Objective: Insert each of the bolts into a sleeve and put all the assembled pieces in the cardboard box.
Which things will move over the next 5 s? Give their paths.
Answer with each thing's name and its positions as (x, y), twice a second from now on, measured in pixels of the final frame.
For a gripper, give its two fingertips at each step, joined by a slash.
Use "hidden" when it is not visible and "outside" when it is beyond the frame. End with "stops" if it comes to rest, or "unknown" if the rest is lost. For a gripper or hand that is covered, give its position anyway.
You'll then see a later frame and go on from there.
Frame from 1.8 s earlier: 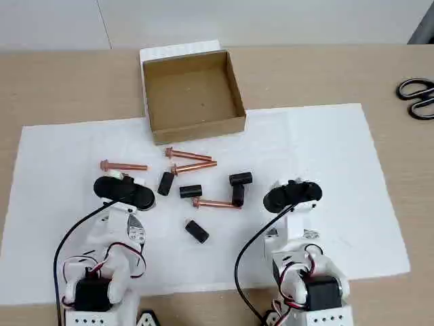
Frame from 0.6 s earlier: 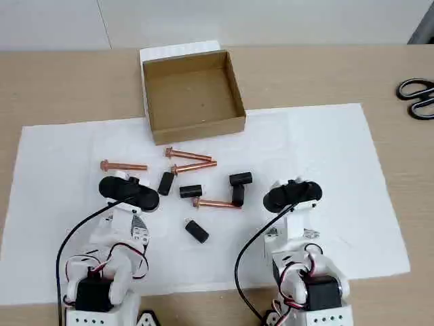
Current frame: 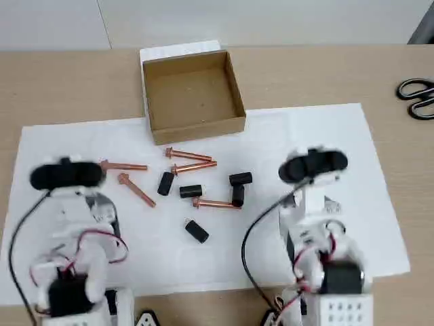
left gripper: (83, 184)/(89, 183) (79, 151)/(85, 151) (83, 158)/(89, 157) (86, 163)/(92, 162) (85, 163)/(92, 162) (85, 162)/(92, 162) (85, 162)/(92, 161) (85, 162)/(92, 161) (85, 161)/(91, 160) (81, 150)/(87, 148) (78, 139)/(87, 132)
right gripper: (296, 175)/(302, 173) (283, 149)/(291, 147) (266, 167)/(267, 155) (250, 183)/(246, 162) (240, 188)/(234, 164) (240, 188)/(235, 165) (241, 187)/(236, 166) (242, 185)/(238, 169) (243, 183)/(240, 172) (251, 172)/(249, 161) (267, 151)/(264, 140)

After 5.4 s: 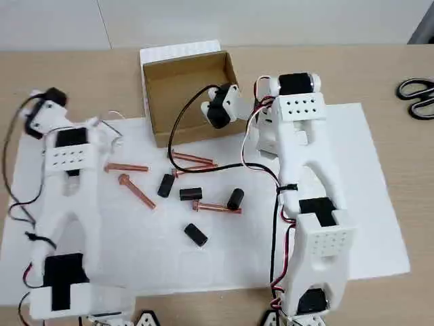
black sleeve: hidden hidden hidden hidden hidden hidden hidden hidden hidden (245, 75) (239, 101)
copper bolt: (125, 167) (125, 167) (125, 167) (125, 167) (125, 167) (125, 167) (127, 150) (142, 98) (166, 45) (184, 14) (226, 30)
left gripper: (85, 147)/(97, 133) (104, 177)/(108, 149) (106, 173)/(110, 146) (108, 172)/(112, 150) (111, 171)/(113, 158) (113, 170)/(114, 162) (114, 151)/(116, 143) (131, 95)/(137, 91) (162, 39)/(173, 39) (180, 0)/(198, 0) (220, 12)/(241, 10)
right gripper: (275, 147)/(273, 136) (277, 146)/(275, 135) (277, 146)/(274, 135) (277, 146)/(274, 135) (277, 146)/(274, 135) (277, 146)/(274, 135) (277, 141)/(275, 130) (283, 104)/(287, 97) (273, 63)/(289, 60) (233, 69)/(254, 65) (227, 95)/(245, 88)

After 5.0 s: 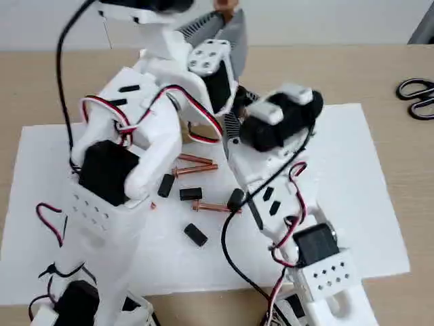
black sleeve: (239, 101) (244, 101) (250, 101) (252, 101) hidden hidden (248, 104) (238, 61) hidden hidden hidden
copper bolt: (226, 30) (233, 41) (240, 50) (250, 66) (260, 77) (248, 75) (248, 92) hidden hidden hidden hidden
left gripper: (220, 12)/(241, 10) (227, 26)/(247, 24) (234, 37)/(255, 37) (241, 56)/(274, 59) (247, 66)/(294, 74) (232, 55)/(281, 59) (213, 19)/(269, 21) (130, 57)/(168, 46) (81, 107)/(101, 93) (73, 128)/(89, 119) (79, 132)/(94, 126)
right gripper: (227, 95)/(245, 88) (232, 94)/(250, 86) (237, 94)/(256, 86) (241, 95)/(259, 86) (240, 98)/(258, 89) (235, 99)/(254, 90) (235, 99)/(256, 90) (227, 61)/(246, 55) (221, 55)/(236, 51) (219, 87)/(231, 83) (214, 93)/(234, 88)

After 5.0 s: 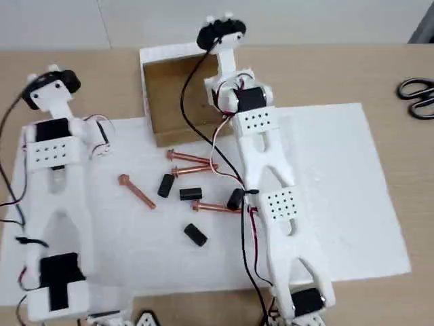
black sleeve: (235, 199) (235, 199) (235, 199) (235, 199) (235, 199) (236, 200) (236, 200) (236, 197) (237, 183) (243, 180) (249, 177)
left gripper: (79, 132)/(94, 126) (78, 144)/(92, 137) (75, 169)/(89, 164) (73, 179)/(87, 177) (74, 179)/(88, 177) (75, 181)/(88, 179) (75, 183)/(89, 181) (79, 184)/(94, 177) (98, 189)/(114, 162) (107, 197)/(122, 157) (117, 205)/(130, 152)
right gripper: (214, 93)/(234, 88) (213, 91)/(233, 86) (219, 134)/(239, 131) (232, 183)/(251, 189) (222, 190)/(243, 199) (223, 193)/(243, 202) (228, 195)/(245, 202) (230, 192)/(242, 198) (231, 179)/(244, 185) (237, 176)/(250, 181) (243, 173)/(256, 178)

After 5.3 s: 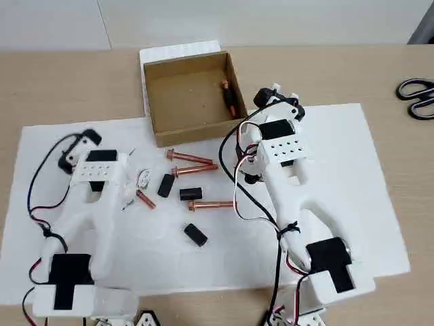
black sleeve: (252, 175) (252, 175) (252, 172) hidden hidden hidden (267, 122) stops
copper bolt: (137, 191) (135, 188) (129, 183) (113, 65) (163, 67) (213, 69) (253, 71) (255, 71) (257, 71) (259, 81) (263, 103)
left gripper: (123, 209)/(135, 149) (128, 190)/(135, 181) (121, 185)/(129, 176) (107, 62)/(118, 58) (157, 64)/(171, 63) (207, 67)/(223, 67) (247, 68)/(266, 71) (250, 67)/(268, 69) (252, 67)/(270, 68) (253, 71)/(280, 76) (254, 83)/(306, 96)
right gripper: (246, 170)/(259, 176) (246, 170)/(259, 176) (246, 168)/(259, 173) (258, 98)/(273, 103) (258, 105)/(273, 106) (257, 112)/(274, 109) (256, 117)/(275, 111) stops

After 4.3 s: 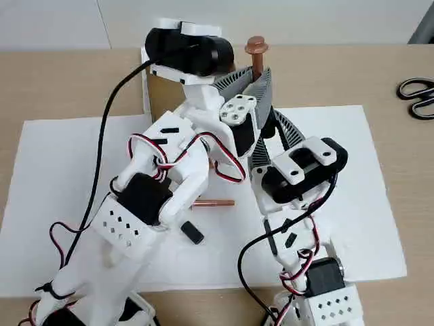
black sleeve: (267, 122) (266, 121) (266, 120) hidden hidden (269, 122) (281, 103) (220, 73) hidden hidden hidden
copper bolt: (258, 72) (262, 94) (265, 106) (266, 86) (264, 105) (268, 122) (281, 104) (221, 73) hidden hidden hidden
left gripper: (252, 67)/(270, 69) (254, 79)/(296, 88) (256, 83)/(318, 98) (258, 64)/(324, 80) (255, 82)/(318, 95) (223, 77)/(275, 87) (96, 28)/(139, 26) (106, 146)/(129, 137) (112, 167)/(132, 158) (112, 167)/(132, 158) (109, 168)/(129, 160)
right gripper: (256, 117)/(275, 110) (256, 117)/(275, 110) (256, 117)/(275, 111) (256, 117)/(275, 111) (255, 118)/(274, 111) (257, 118)/(277, 111) (271, 100)/(291, 96) (213, 80)/(228, 77) (210, 96)/(225, 93) (208, 101)/(227, 97) (197, 113)/(218, 108)

